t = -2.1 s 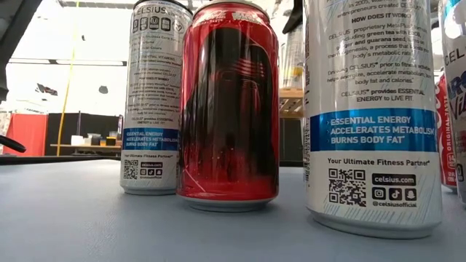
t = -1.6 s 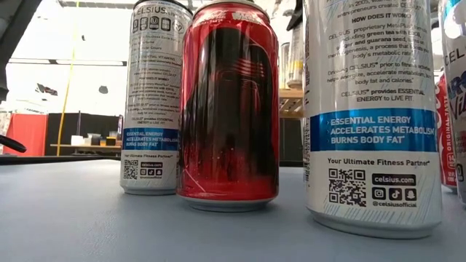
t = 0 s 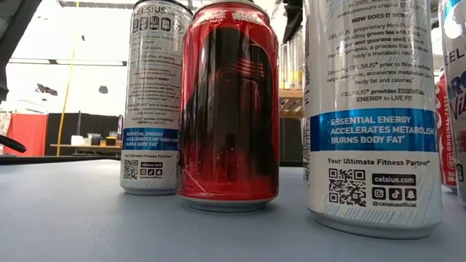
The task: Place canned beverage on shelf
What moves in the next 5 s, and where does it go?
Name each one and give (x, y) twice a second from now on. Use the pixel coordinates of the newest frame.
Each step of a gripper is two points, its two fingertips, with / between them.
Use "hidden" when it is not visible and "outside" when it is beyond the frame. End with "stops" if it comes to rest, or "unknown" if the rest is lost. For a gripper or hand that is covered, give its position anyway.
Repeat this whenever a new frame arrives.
robot's left gripper: outside outside outside (288, 14)/(305, 2) (293, 16)/(313, 5) (290, 26)/(312, 18) (289, 37)/(312, 29) (291, 48)/(314, 42) (285, 55)/(307, 53) (283, 60)/(304, 57) (289, 55)/(311, 48)
robot's right gripper: (293, 46)/(307, 50) (287, 42)/(306, 48) (297, 1)/(313, 13) outside outside stops

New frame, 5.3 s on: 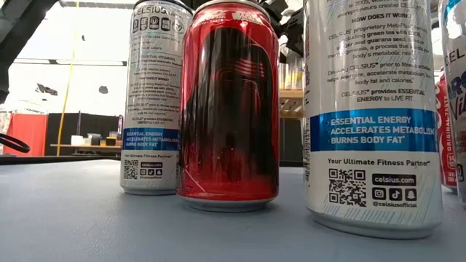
robot's left gripper: (291, 56)/(309, 51) (292, 59)/(305, 55) (292, 57)/(303, 50) (290, 57)/(298, 49) (289, 56)/(297, 48) (293, 50)/(300, 40) (296, 49)/(300, 39) (295, 46)/(298, 37) (295, 54)/(299, 45) stops

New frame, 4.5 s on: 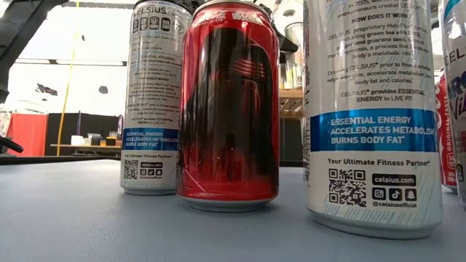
robot's left gripper: (294, 56)/(298, 45) (294, 55)/(298, 45) (293, 56)/(298, 42) (285, 62)/(290, 47) (259, 60)/(265, 49) (233, 6)/outside outside stops
robot's right gripper: outside outside outside outside outside/(338, 4) (312, 42)/(312, 42) (299, 47)/(299, 47) (302, 50)/(302, 50) (301, 57)/(301, 57) (302, 32)/(302, 32) (361, 29)/(361, 29)

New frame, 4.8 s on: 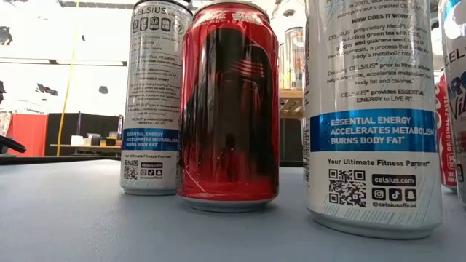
robot's right gripper: (344, 22)/(344, 22) (376, 46)/(376, 46) (379, 61)/(379, 61) (363, 65)/(363, 65) (356, 66)/(356, 66) (351, 67)/(351, 67) (362, 60)/(362, 60) (353, 71)/(353, 71) (342, 70)/(342, 70) (348, 64)/(348, 64) (334, 60)/(334, 60)

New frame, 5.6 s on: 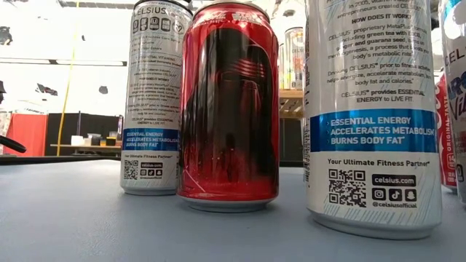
robot's right gripper: (368, 52)/(368, 52) (366, 74)/(366, 74) (349, 76)/(349, 76) (339, 73)/(339, 73) (349, 65)/(349, 65) (350, 67)/(350, 67) (336, 78)/(336, 78) (338, 59)/(338, 59) (360, 63)/(360, 63) (347, 71)/(347, 71) (333, 72)/(333, 72)

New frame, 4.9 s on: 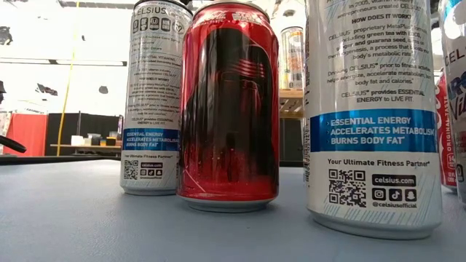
robot's right gripper: (336, 74)/(336, 74) (340, 67)/(340, 67) (342, 87)/(342, 87) (330, 90)/(330, 90) (337, 84)/(337, 84) (327, 82)/(327, 82) (331, 78)/(331, 78) (321, 84)/(321, 84) (342, 44)/(342, 44) outside/(390, 8) (380, 4)/(377, 28)

